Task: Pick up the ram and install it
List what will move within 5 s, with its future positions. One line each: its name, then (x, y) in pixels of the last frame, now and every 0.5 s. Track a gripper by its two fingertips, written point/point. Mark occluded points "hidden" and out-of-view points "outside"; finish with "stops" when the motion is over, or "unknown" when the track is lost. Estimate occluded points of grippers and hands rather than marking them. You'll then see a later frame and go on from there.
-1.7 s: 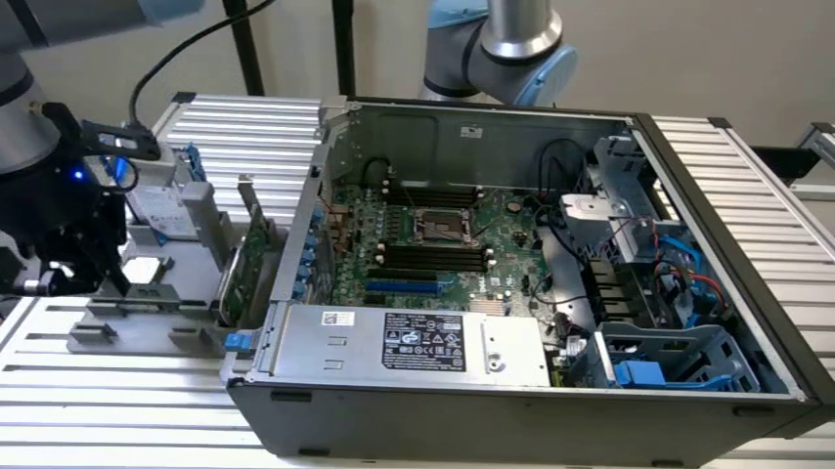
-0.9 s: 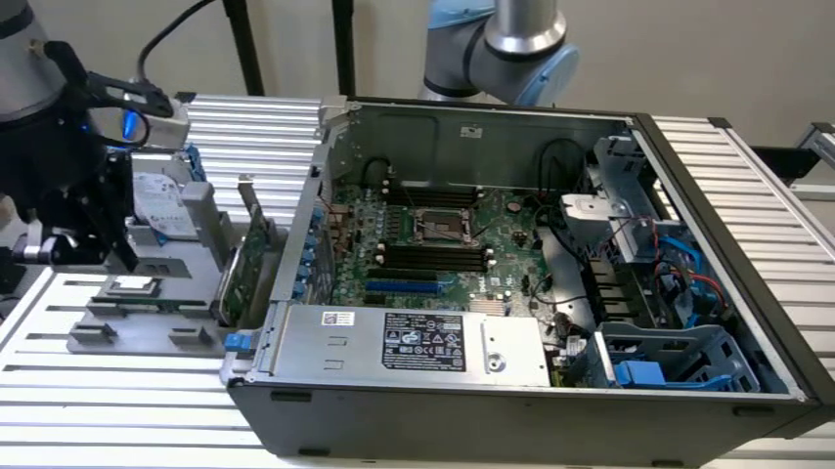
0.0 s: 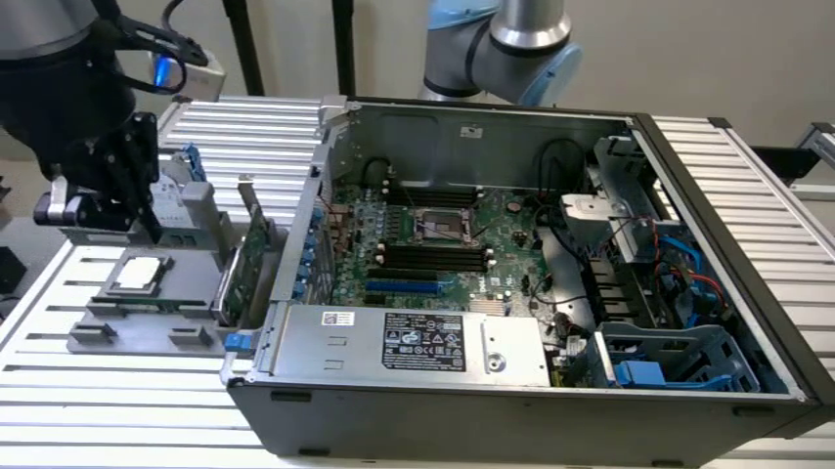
green RAM stick: (141, 237) (162, 226) (184, 217) (208, 215) (234, 215) (260, 215) (288, 215) (316, 215) (343, 216) (368, 216) (392, 216)
gripper: (146, 240)/(146, 240) (164, 224)/(164, 224) (188, 216)/(188, 216) (213, 214)/(213, 214) (239, 213)/(239, 213) (266, 214)/(266, 214) (292, 214)/(292, 214) (319, 214)/(319, 214) (345, 215)/(345, 215) (372, 216)/(372, 216) (398, 217)/(398, 217)

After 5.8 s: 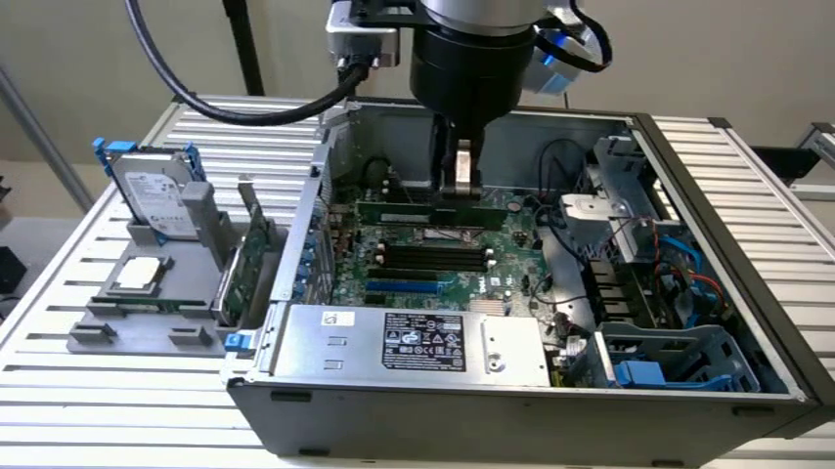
green RAM stick: (431, 216) (434, 205) (435, 196) (437, 188) (439, 184) (441, 181) (442, 180) (442, 180) (442, 180) (441, 184) (440, 188)
gripper: (436, 218)/(436, 218) (442, 210)/(442, 210) (442, 202)/(442, 202) (442, 194)/(442, 194) (443, 187)/(443, 187) (446, 185)/(446, 185) (448, 185)/(448, 185) (448, 185)/(448, 185) (448, 185)/(448, 185) (448, 186)/(448, 186) (446, 192)/(446, 192)

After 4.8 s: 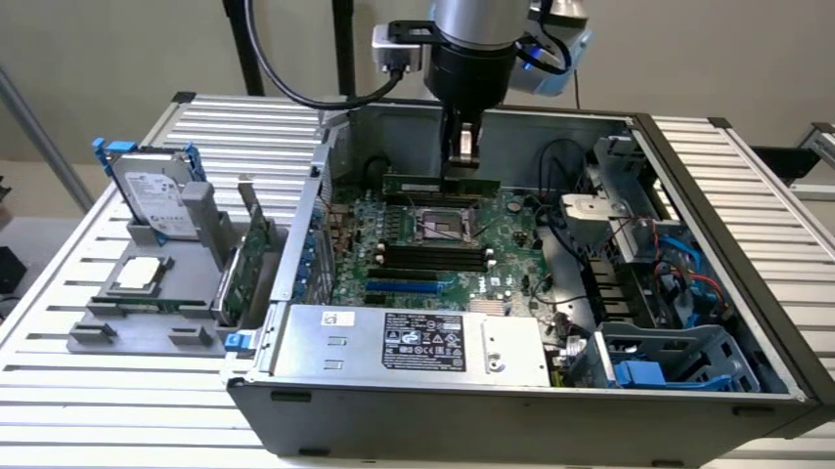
green RAM stick: (441, 186) (440, 191) (439, 197) (438, 203) (438, 211) (438, 218) (437, 225) (437, 232) (437, 237) (437, 242) (437, 245)
gripper: (447, 190)/(447, 190) (446, 196)/(446, 196) (445, 202)/(445, 202) (444, 208)/(444, 208) (444, 215)/(444, 215) (443, 221)/(443, 221) (442, 229)/(442, 229) (442, 236)/(442, 236) (442, 242)/(442, 242) (442, 247)/(442, 247) (442, 253)/(442, 253)

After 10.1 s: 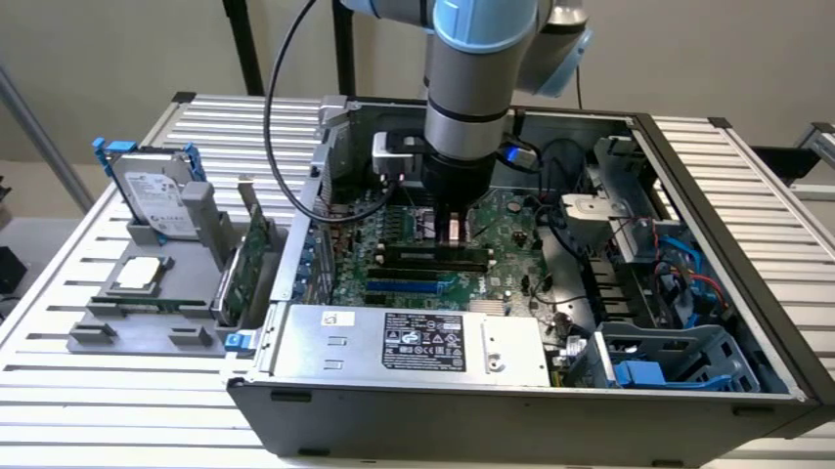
gripper: (441, 262)/(441, 262) (440, 263)/(440, 263) (440, 264)/(440, 264) (440, 234)/(443, 283) (440, 229)/(444, 278) (440, 221)/(444, 270) (441, 251)/(441, 251) stops

